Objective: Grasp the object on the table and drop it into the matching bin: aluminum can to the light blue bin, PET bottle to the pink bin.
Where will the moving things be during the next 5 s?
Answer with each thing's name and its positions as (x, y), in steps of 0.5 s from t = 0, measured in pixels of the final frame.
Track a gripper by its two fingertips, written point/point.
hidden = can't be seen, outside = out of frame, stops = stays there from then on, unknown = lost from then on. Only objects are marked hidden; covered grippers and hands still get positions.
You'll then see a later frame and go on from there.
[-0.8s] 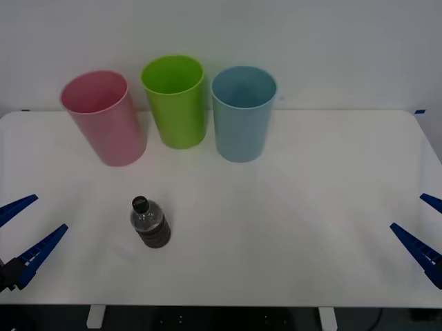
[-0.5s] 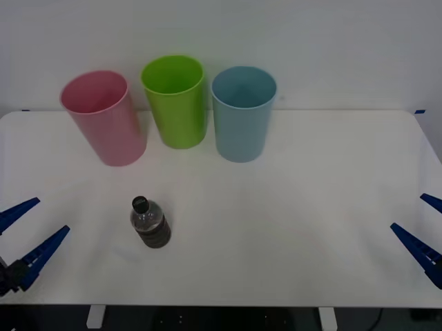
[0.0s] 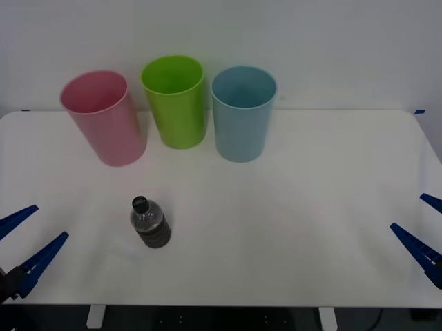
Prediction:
PET bottle with black cap: (151, 223) (151, 223) (151, 223) (151, 223) (151, 223) (151, 223) (151, 223) (151, 223) (144, 223) (119, 218) (85, 199)
robot's left gripper: (62, 232)/(34, 208) (82, 248)/(53, 221) (105, 249)/(77, 219) (127, 242)/(101, 214) (146, 240)/(121, 211) (161, 237)/(135, 209) (171, 230)/(146, 203) (168, 226)/(149, 206) (158, 217)/(153, 211) (132, 213)/(126, 207) (98, 192)/(90, 188)

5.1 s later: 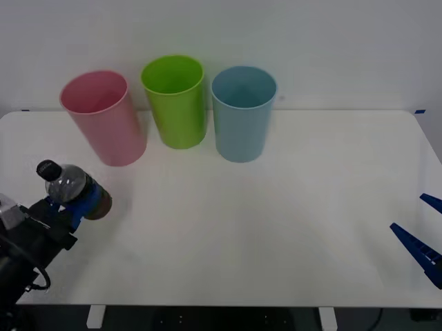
PET bottle with black cap: (76, 191) (40, 162) (29, 113) (33, 75) (53, 54) (72, 47) (75, 46) (94, 79) (117, 123) stops
robot's left gripper: (89, 182)/(81, 179) (51, 151)/(42, 150) (39, 98)/(31, 98) (41, 61)/(33, 61) (67, 48)/(58, 47) (83, 42)/(75, 42) (86, 42)/(77, 41) (97, 42)/(63, 39) (93, 52)/(56, 49) (78, 81)/(43, 75) (61, 127)/(29, 114)

